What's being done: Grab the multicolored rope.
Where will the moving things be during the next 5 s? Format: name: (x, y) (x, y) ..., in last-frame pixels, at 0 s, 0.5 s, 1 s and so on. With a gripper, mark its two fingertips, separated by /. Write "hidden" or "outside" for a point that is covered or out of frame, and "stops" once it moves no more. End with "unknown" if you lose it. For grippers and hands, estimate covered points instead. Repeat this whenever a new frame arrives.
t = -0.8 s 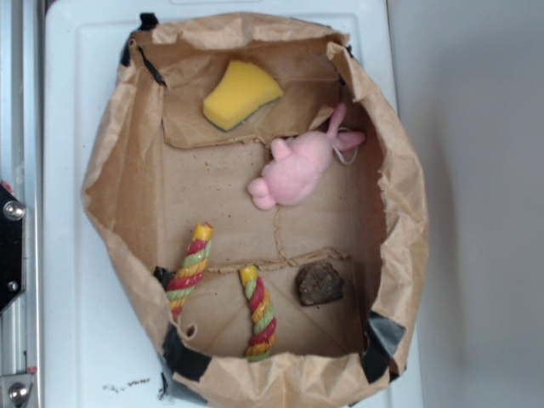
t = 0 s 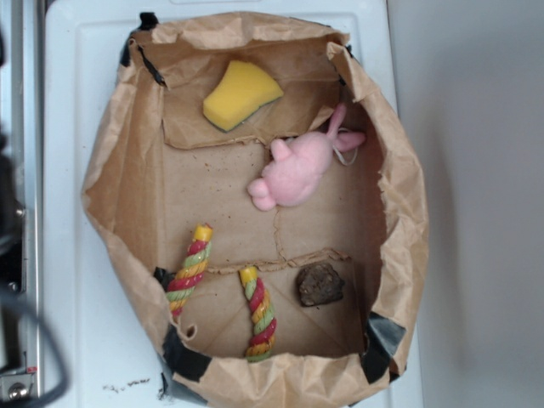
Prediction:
black robot gripper: outside (199, 130)/(184, 269) (310, 145)/(306, 276) (314, 190)/(309, 296) (275, 215)/(279, 308) (236, 240)/(249, 320) (219, 249)/(236, 322) (235, 233)/(247, 307) (251, 217)/(259, 293) (239, 217)/(247, 289) (209, 228)/(219, 291)

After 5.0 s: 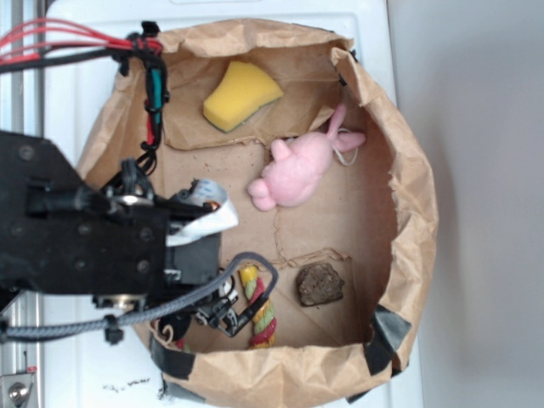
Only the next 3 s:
multicolored twisted rope: (219, 304) (219, 304) (220, 304) (222, 306) (218, 300) (212, 280) (212, 240)
black robot gripper: (209, 228)/(219, 291) (222, 242)/(233, 303) (229, 254)/(240, 308) (235, 275)/(241, 302) (245, 261)/(249, 282) (258, 229)/(261, 252) (272, 189)/(275, 214)

